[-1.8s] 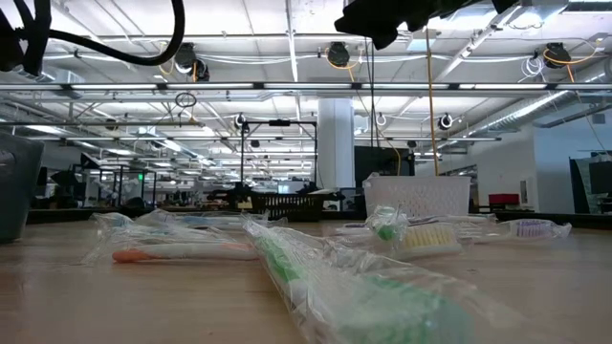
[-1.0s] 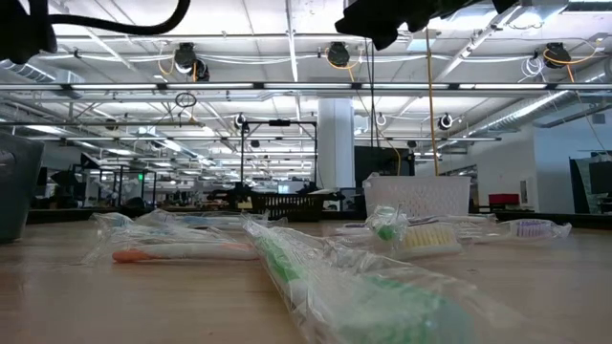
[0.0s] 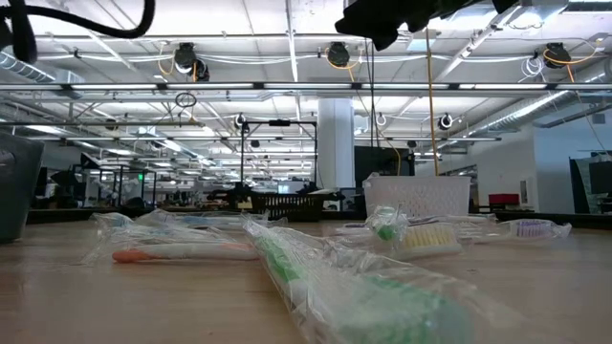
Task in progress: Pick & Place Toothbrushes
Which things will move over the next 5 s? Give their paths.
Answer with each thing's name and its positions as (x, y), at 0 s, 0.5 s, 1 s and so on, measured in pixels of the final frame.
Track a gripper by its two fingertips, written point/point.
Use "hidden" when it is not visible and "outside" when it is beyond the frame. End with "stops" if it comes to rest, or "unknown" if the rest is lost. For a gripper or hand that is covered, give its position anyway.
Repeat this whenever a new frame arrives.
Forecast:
robot's left gripper: outside outside outside outside outside outside outside (101, 136)/(88, 136) (201, 142)/(200, 149) (248, 148)/(254, 153) (293, 137)/(301, 139)
robot's right gripper: (346, 13)/(338, 25) (346, 13)/(338, 25) (346, 13)/(338, 25) (346, 13)/(338, 25) (346, 13)/(338, 25) (346, 13)/(338, 25) (352, 31)/(344, 43) (353, 35)/(345, 46) (369, 64)/(360, 74) (396, 156)/(391, 154) (422, 198)/(419, 193)

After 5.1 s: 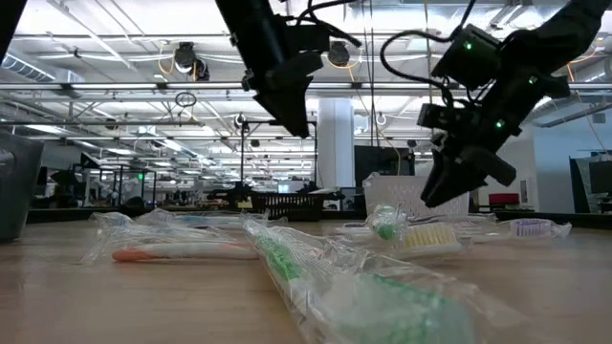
wrapped purple toothbrush: (419, 225) (419, 225) (419, 225) (397, 194) (376, 162) (357, 136) (354, 112) (342, 111) (289, 120) (204, 102) (114, 81)
robot's left gripper: (300, 134)/(308, 136) (309, 129)/(317, 131) (310, 129)/(318, 131) (313, 127)/(321, 129) (322, 127)/(330, 126) (325, 128)/(332, 125) (326, 129)/(331, 125) (323, 129)/(323, 129) (274, 147)/(274, 147) (168, 97)/(168, 97) outside
robot's right gripper: (428, 205)/(425, 199) (428, 207)/(425, 204) (444, 222)/(439, 219) (447, 227)/(446, 226) (413, 183)/(412, 183) (389, 140)/(388, 140) (378, 121)/(378, 121) (377, 119)/(376, 120) (383, 116)/(377, 118) (389, 124)/(382, 125) (391, 126)/(383, 126)

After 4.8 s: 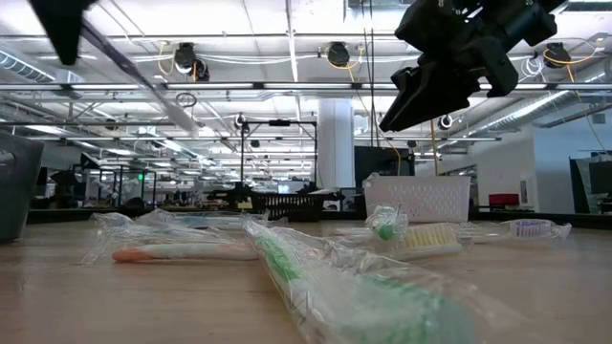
wrapped purple toothbrush: (132, 74) (86, 92) (40, 110) (4, 125) hidden hidden hidden hidden hidden hidden hidden
wrapped blue toothbrush: (208, 221) (208, 221) (208, 221) (208, 221) (208, 221) (208, 221) (208, 221) (208, 221) (208, 221) (207, 221) (201, 170)
robot's left gripper: (64, 62)/(64, 62) outside outside outside outside outside (27, 73)/(34, 67) (72, 83)/(83, 80) (79, 85)/(90, 83) (85, 83)/(96, 79) (85, 83)/(96, 79)
robot's right gripper: (391, 126)/(384, 126) (391, 125)/(383, 126) (390, 125)/(383, 126) (390, 125)/(383, 126) (390, 125)/(383, 126) (346, 118)/(340, 122) (275, 165)/(276, 165) (250, 204)/(254, 202) (245, 210)/(251, 208) (248, 225)/(253, 222) (253, 230)/(254, 229)

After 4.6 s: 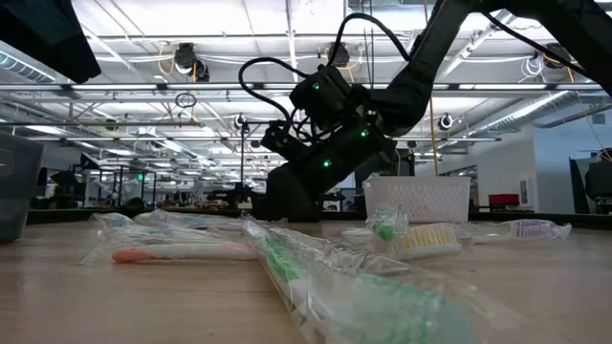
wrapped blue toothbrush: (207, 222) (199, 157) (192, 93) (192, 36) (226, 13) (241, 4) (245, 3) (245, 3) (235, 5) (230, 6) (227, 9)
robot's left gripper: (85, 83)/(96, 79) (85, 83)/(96, 79) (107, 73)/(119, 68) (146, 54)/(160, 47) (180, 13)/(194, 1) outside outside outside outside outside outside
robot's right gripper: (248, 225)/(252, 224) (253, 229)/(253, 229) (241, 158)/(241, 158) (262, 55)/(262, 55) (282, 30)/(283, 30) (282, 20)/(282, 20) (279, 16)/(279, 16) (274, 22)/(274, 23) (274, 26)/(274, 26) (274, 30)/(274, 30) (276, 38)/(276, 38)

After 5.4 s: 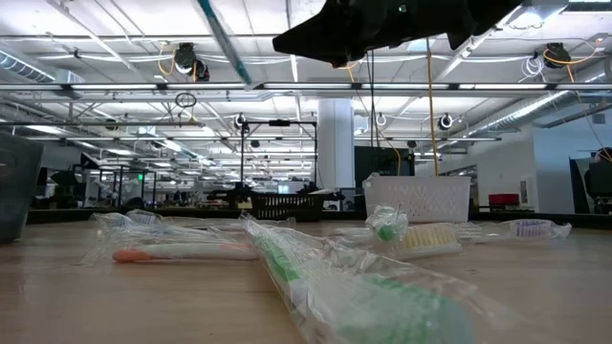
wrapped blue toothbrush: (212, 21) (98, 17) (7, 13) hidden hidden hidden hidden hidden hidden hidden hidden
robot's right gripper: (277, 42)/(277, 43) (283, 60)/(283, 66) (287, 74)/(287, 79) (289, 79)/(289, 85) (290, 81)/(290, 86) (295, 86)/(295, 92) (292, 78)/(293, 84) stops

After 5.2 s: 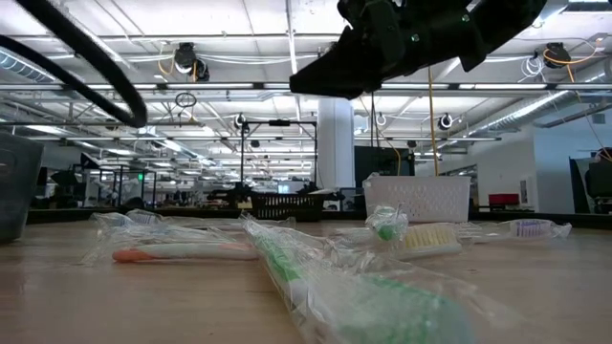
robot's left gripper: outside outside outside outside outside outside outside (120, 116)/(106, 128) (170, 114)/(169, 128) (193, 110)/(196, 124) (211, 106)/(217, 120)
robot's right gripper: (293, 79)/(293, 86) (292, 78)/(293, 84) (292, 78)/(293, 84) (292, 78)/(293, 85) (292, 78)/(293, 84) (293, 80)/(294, 87) (308, 106)/(307, 111) (316, 121)/(315, 126) (296, 175)/(297, 176) (263, 217)/(267, 216) (271, 227)/(275, 225)

